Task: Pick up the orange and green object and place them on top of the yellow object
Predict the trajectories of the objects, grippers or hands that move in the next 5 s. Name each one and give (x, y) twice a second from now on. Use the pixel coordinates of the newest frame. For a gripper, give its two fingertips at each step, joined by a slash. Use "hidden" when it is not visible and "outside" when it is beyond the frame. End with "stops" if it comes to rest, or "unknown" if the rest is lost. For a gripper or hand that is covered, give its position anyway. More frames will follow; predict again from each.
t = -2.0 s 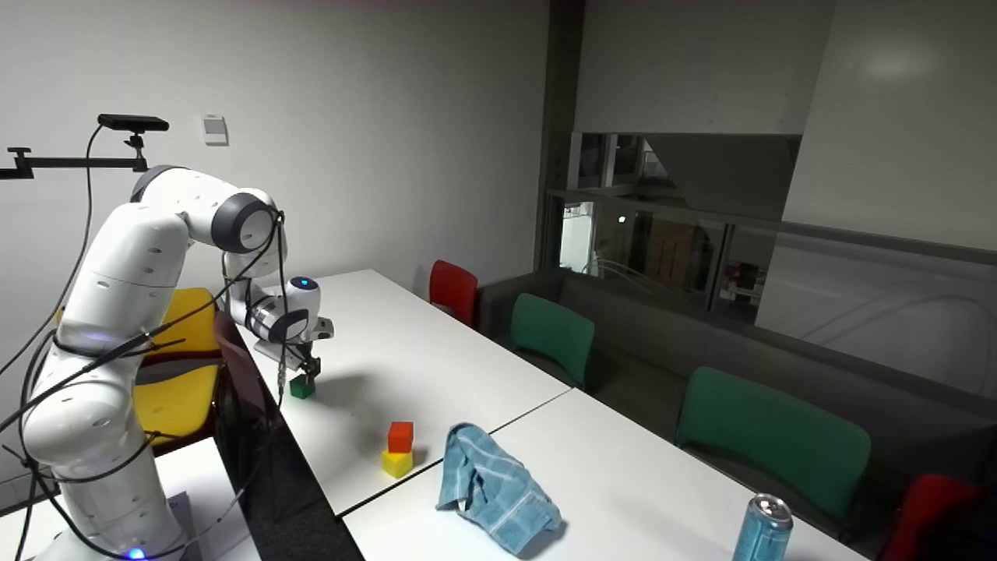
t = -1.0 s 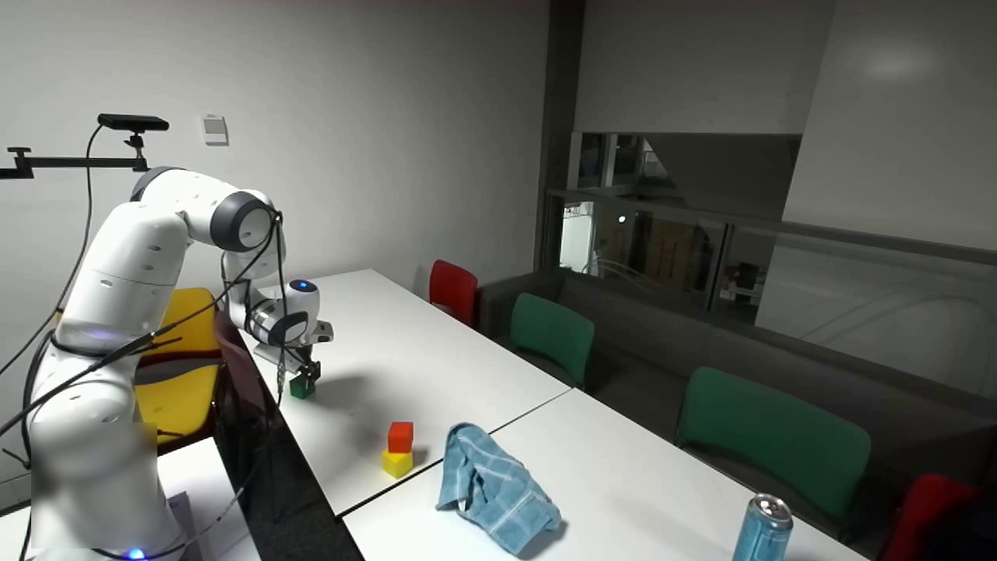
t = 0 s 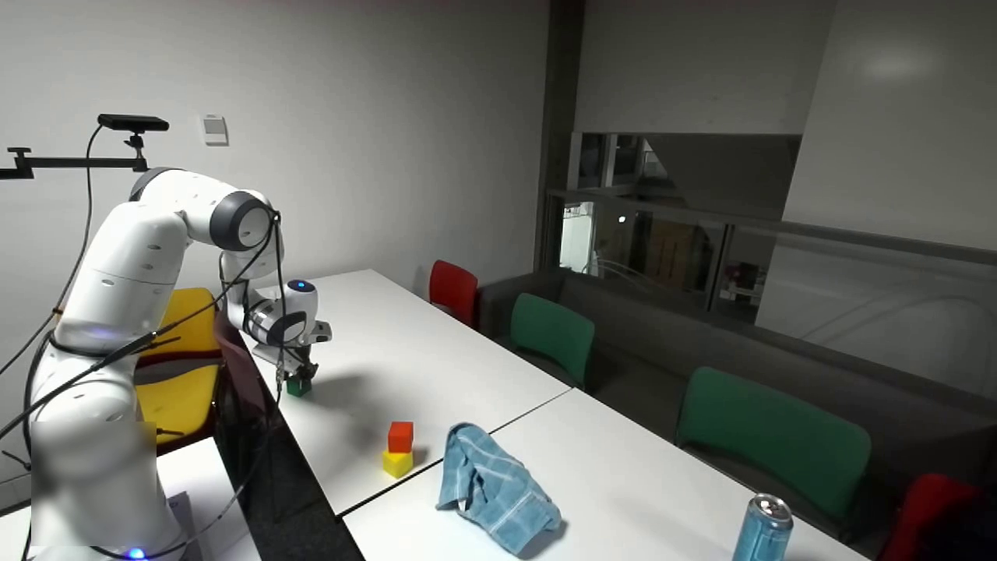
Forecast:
green block: (299, 385) (299, 378) (296, 368) (300, 357) (306, 347) (308, 343) (308, 341) (308, 341) (310, 341) (315, 340) (328, 335)
gripper: (303, 386)/(288, 379) (302, 379)/(287, 372) (299, 370)/(284, 364) (302, 360)/(287, 354) (303, 351)/(290, 345) (311, 343)/(298, 337) (309, 344)/(297, 338) (309, 345)/(296, 339) (309, 345)/(296, 339) (315, 344)/(303, 337) (325, 337)/(313, 331)

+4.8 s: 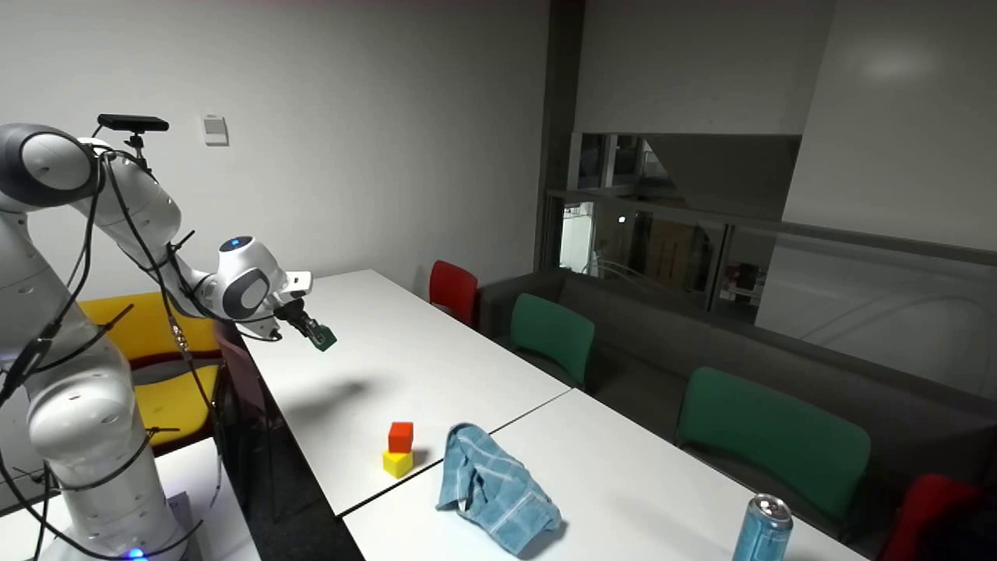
green block: (322, 338) (336, 331) (349, 335) (352, 334) (358, 332) (362, 334) (362, 340) (360, 343) (364, 346) (374, 355) (381, 370)
gripper: (321, 340)/(309, 334) (336, 333)/(324, 328) (347, 336)/(336, 333) (346, 337)/(334, 334) (355, 334)/(344, 330) (365, 332)/(358, 322) (361, 345)/(360, 331) (354, 347)/(354, 332) (356, 350)/(358, 335) (367, 357)/(371, 340) (377, 377)/(385, 358)

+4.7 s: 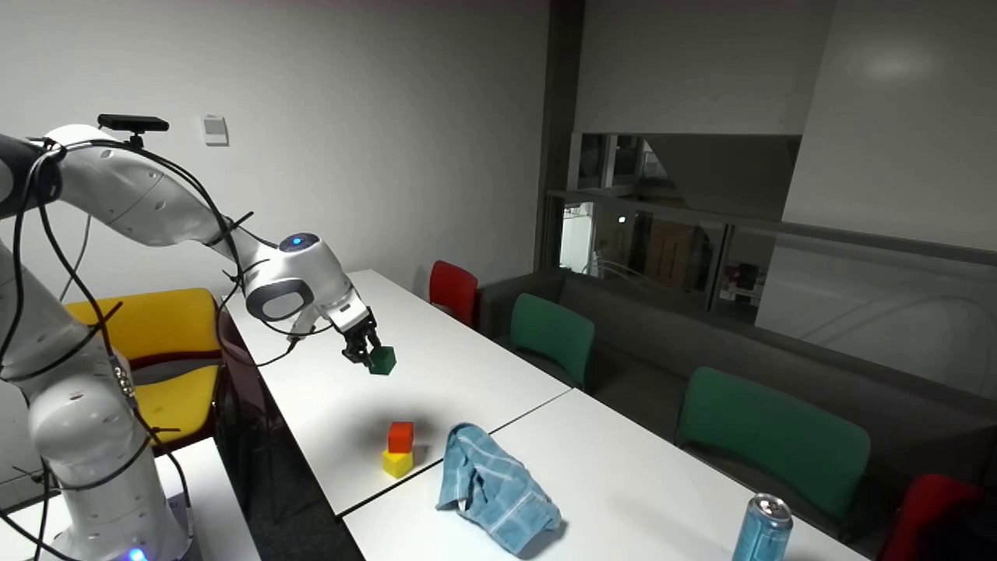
green block: (380, 360) (382, 379) (385, 399) (387, 413) stops
gripper: (372, 364)/(378, 346) (380, 388)/(390, 369) (378, 403)/(389, 384) (376, 418)/(388, 399) (378, 421)/(390, 402) (384, 417)/(394, 398) (388, 421)/(398, 402) (387, 414)/(396, 395) stops

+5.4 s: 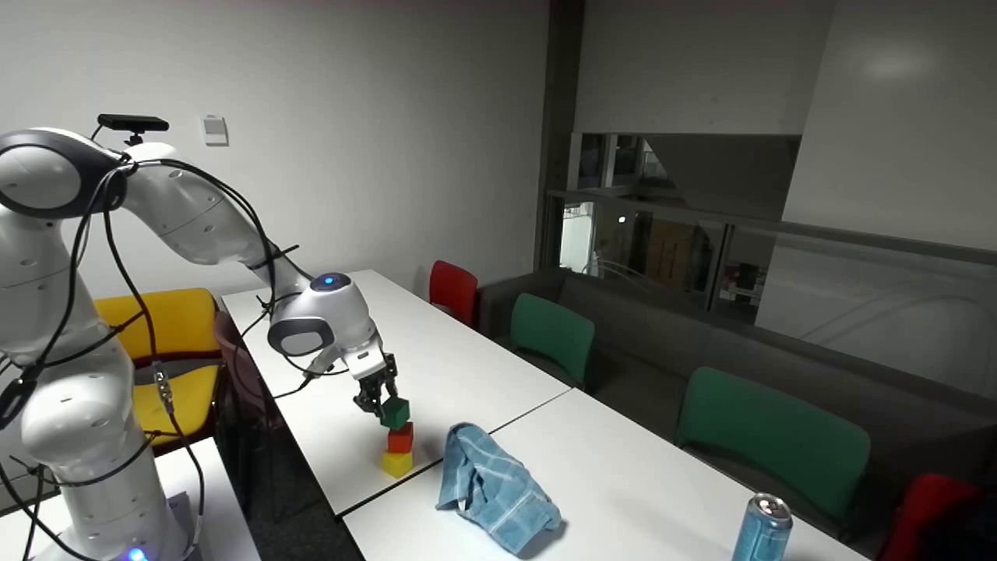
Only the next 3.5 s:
gripper: (384, 415)/(395, 397) (386, 415)/(398, 397) (386, 421)/(398, 402) (386, 423)/(398, 405) (382, 426)/(402, 396) (388, 412)/(406, 380) (393, 385)/(407, 353) (393, 386)/(407, 353)

